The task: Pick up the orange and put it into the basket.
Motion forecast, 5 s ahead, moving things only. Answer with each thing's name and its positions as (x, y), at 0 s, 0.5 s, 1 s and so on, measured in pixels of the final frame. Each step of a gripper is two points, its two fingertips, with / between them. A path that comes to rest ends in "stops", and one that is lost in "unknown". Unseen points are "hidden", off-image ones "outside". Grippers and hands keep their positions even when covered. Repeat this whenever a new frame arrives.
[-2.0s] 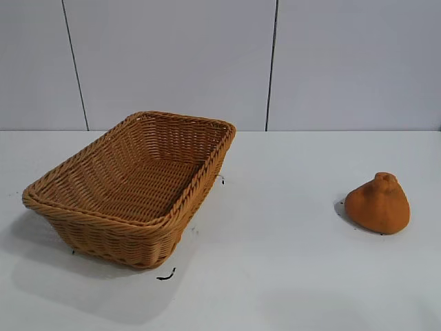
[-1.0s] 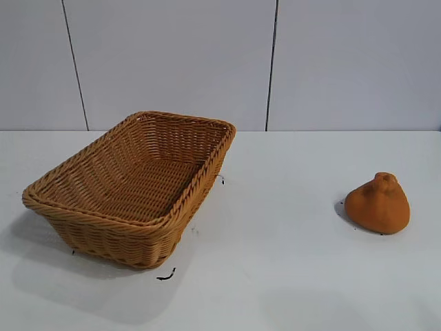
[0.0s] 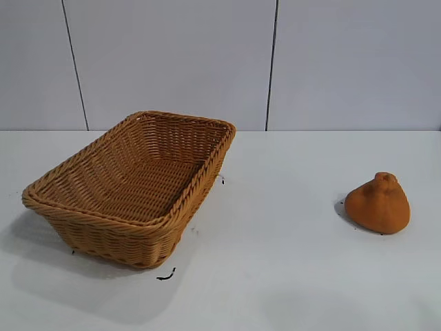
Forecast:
brown wicker basket: (131, 188) (131, 188) (131, 188) (131, 188) (133, 183) (135, 178) (152, 147) (171, 157) (180, 187) (182, 196) (183, 197)
left gripper: outside outside (107, 137)/(19, 201) (119, 199)/(56, 264) (109, 205)/(68, 259) (94, 198)/(74, 235) (84, 162)/(77, 188) (86, 159)/(69, 162) (94, 184)/(77, 182) (111, 196)/(66, 196) (120, 141)/(55, 151)

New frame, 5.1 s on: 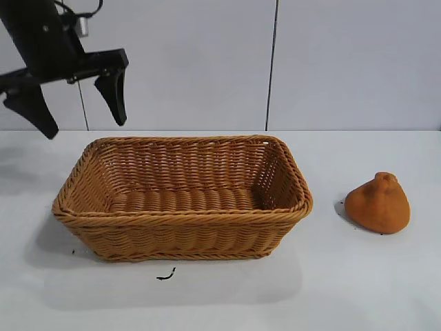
orange with knobbed top: (378, 205) (378, 205) (378, 205) (378, 205) (378, 205) (378, 205) (378, 205) (378, 205) (381, 189) (388, 139) (322, 97)
left gripper: (121, 124)/(52, 137) (3, 114)/(0, 126) outside outside outside outside outside outside outside outside outside
right gripper: outside outside outside outside outside outside outside outside (361, 187)/(419, 191) (387, 141)/(412, 134) (323, 100)/(344, 89)

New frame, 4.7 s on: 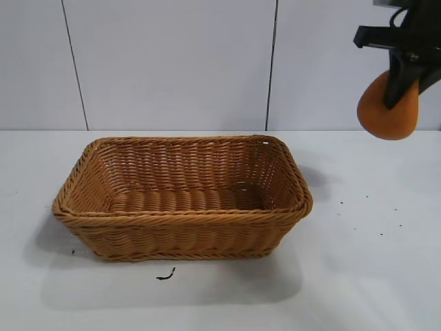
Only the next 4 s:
orange with knobbed top: (389, 105) (271, 94) (192, 165) (195, 188) (196, 200) stops
right gripper: (389, 108)/(411, 99) (273, 98)/(293, 86) (192, 167)/(212, 155) (177, 157)/(228, 151) (209, 144)/(275, 140) (290, 126)/(355, 123) (371, 108)/(435, 106) outside outside

